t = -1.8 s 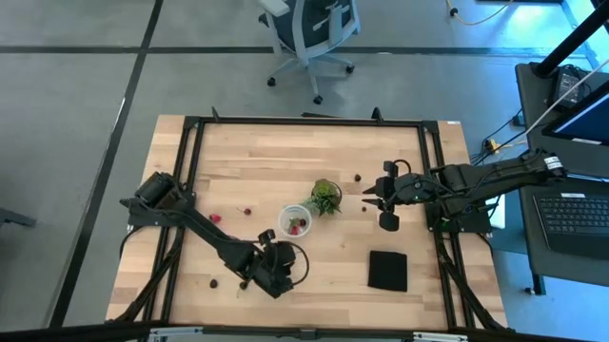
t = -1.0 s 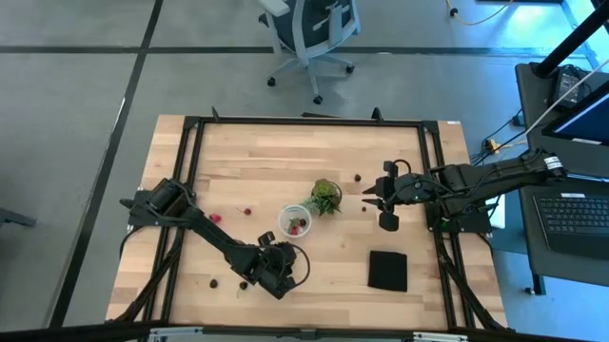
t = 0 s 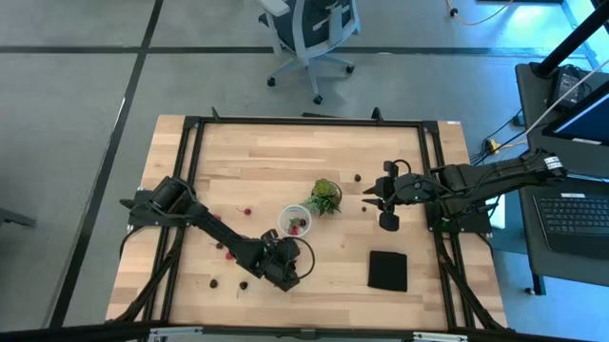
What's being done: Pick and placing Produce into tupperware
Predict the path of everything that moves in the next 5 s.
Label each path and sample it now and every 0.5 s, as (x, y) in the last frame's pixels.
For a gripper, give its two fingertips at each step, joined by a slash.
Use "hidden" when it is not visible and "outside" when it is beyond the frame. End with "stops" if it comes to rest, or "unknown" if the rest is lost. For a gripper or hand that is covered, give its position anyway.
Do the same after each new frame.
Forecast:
red raspberry: (292, 264) (292, 264) hidden hidden hidden hidden hidden hidden (297, 230) stops
robot's left gripper: (292, 252)/(296, 260) (293, 254)/(296, 258) (294, 257)/(296, 262) (300, 227)/(303, 230) (295, 218)/(298, 221) (294, 222)/(297, 225) (294, 221)/(297, 225) (292, 221)/(298, 229) (271, 226)/(277, 234) (242, 265)/(250, 272) (241, 280)/(249, 286)

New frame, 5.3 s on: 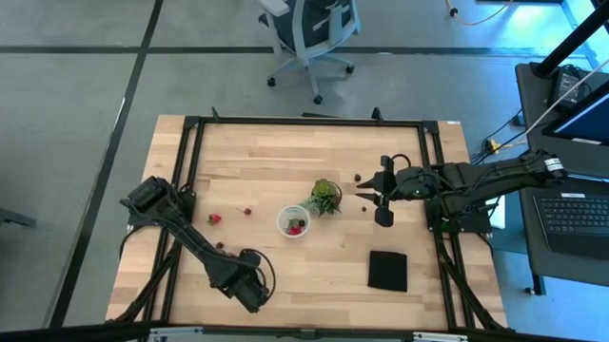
robot's left gripper: (241, 279)/(249, 285) (240, 282)/(247, 288) (240, 283)/(248, 290) (240, 283)/(247, 290) (240, 285)/(246, 290) (269, 250)/(274, 254) (292, 208)/(296, 213) (292, 215)/(296, 220) (292, 221)/(297, 227) (292, 218)/(297, 225) (278, 218)/(282, 225)

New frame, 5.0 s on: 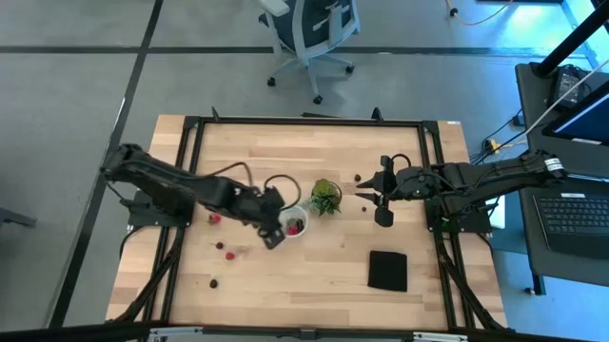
blackberry: (213, 283) (213, 283) hidden hidden hidden hidden hidden hidden hidden (258, 254) (279, 225)
robot's left gripper: (278, 218)/(282, 225) (234, 239)/(239, 246) (211, 271)/(220, 275) (208, 285)/(217, 287) (213, 282)/(227, 286) (212, 281)/(226, 284) (207, 284)/(222, 288) (210, 284)/(221, 286) (216, 284)/(222, 285) (257, 251)/(261, 253) (285, 213)/(288, 216)

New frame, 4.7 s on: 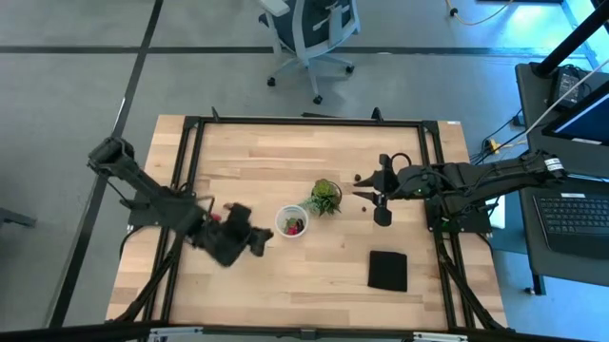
blackberry: (270, 234) (285, 219) hidden hidden hidden hidden (296, 224) stops
robot's left gripper: (269, 231)/(273, 233) (288, 211)/(291, 214) (290, 215)/(293, 219) (293, 219)/(296, 223) (292, 218)/(297, 225) (295, 207)/(301, 216) (259, 195)/(265, 205) (240, 198)/(245, 208) (244, 203)/(247, 213) (247, 205)/(250, 215) (247, 208)/(249, 218)
robot's right gripper: (353, 193)/(354, 186) (353, 193)/(353, 186) (353, 193)/(353, 186) (353, 193)/(354, 186) (354, 193)/(354, 186) (354, 193)/(354, 186) (354, 193)/(354, 186) (354, 185)/(356, 178) (354, 176)/(356, 170) stops

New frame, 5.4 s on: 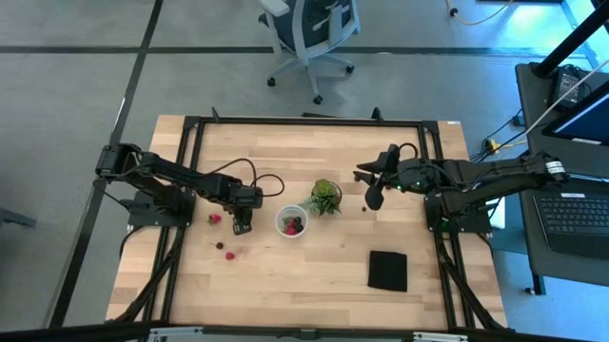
robot's left gripper: (246, 209)/(248, 218) (248, 210)/(249, 215) (256, 208)/(257, 211) (285, 201)/(285, 204) (293, 218)/(293, 221) (290, 221)/(290, 225) (291, 221)/(291, 224) (291, 218)/(290, 226) (272, 203)/(272, 212) (241, 214)/(241, 224) (232, 241)/(233, 251)

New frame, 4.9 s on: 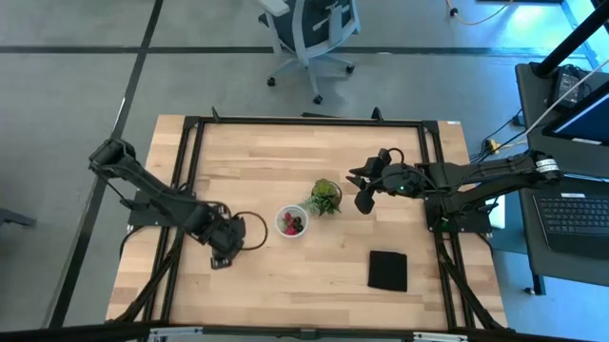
robot's left gripper: (229, 235)/(230, 245) (233, 249)/(233, 258) (232, 248)/(232, 257) (230, 251)/(230, 259) (231, 252)/(231, 258) (255, 232)/(256, 238) (284, 208)/(285, 215) (290, 217)/(290, 223) (290, 219)/(290, 225) (290, 216)/(291, 227) (275, 205)/(275, 217)

